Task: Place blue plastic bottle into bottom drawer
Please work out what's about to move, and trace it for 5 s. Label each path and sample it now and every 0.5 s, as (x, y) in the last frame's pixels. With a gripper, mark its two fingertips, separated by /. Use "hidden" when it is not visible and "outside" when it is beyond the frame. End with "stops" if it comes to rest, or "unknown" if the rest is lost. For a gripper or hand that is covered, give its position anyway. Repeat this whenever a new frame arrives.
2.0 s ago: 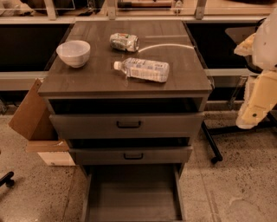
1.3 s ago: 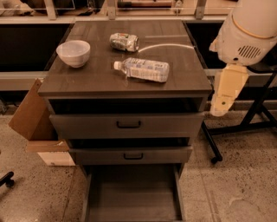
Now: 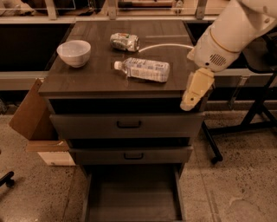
robot gripper with yellow fingers: (186, 108)/(185, 96) (180, 102)/(180, 90) (173, 96)/(174, 83) (167, 90)/(168, 78) (159, 87)/(162, 73) (152, 85)/(155, 70) (145, 84)/(148, 69) (140, 85)/(144, 68) (137, 83)/(141, 67) (136, 81)/(138, 66) (134, 80)/(135, 65)

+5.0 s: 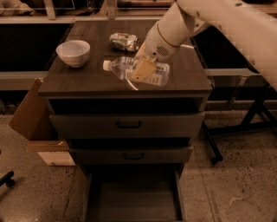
clear plastic bottle with blue label: (138, 71) (139, 79) (138, 92) (137, 112) (138, 132) (138, 143) (136, 153) (133, 162) (131, 169) (129, 175) (128, 176)
robot gripper with yellow fingers: (134, 80)/(135, 65) (136, 88)/(137, 72) (135, 101)/(135, 85) (135, 121)/(134, 103) (135, 141)/(134, 123) (135, 151)/(134, 134) (133, 162)/(132, 144) (131, 171)/(129, 153) (129, 177)/(127, 159) (127, 182)/(125, 164) (127, 184)/(125, 166)

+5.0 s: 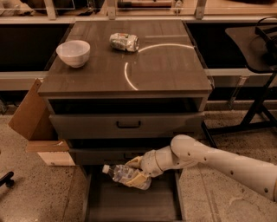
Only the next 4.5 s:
clear plastic bottle with blue label: (128, 176) (126, 183) (125, 187) (123, 191) (122, 194) (120, 198) (119, 201) (120, 201) (119, 203) (116, 206)
robot gripper with yellow fingers: (127, 184)/(125, 166) (125, 190)/(123, 172) (123, 194)/(122, 176) (121, 198)/(120, 180) (119, 201)/(119, 184) (118, 204)/(118, 188) (117, 207)/(118, 190) (118, 207)/(120, 191) (119, 208)/(124, 187) (121, 210)/(129, 180)

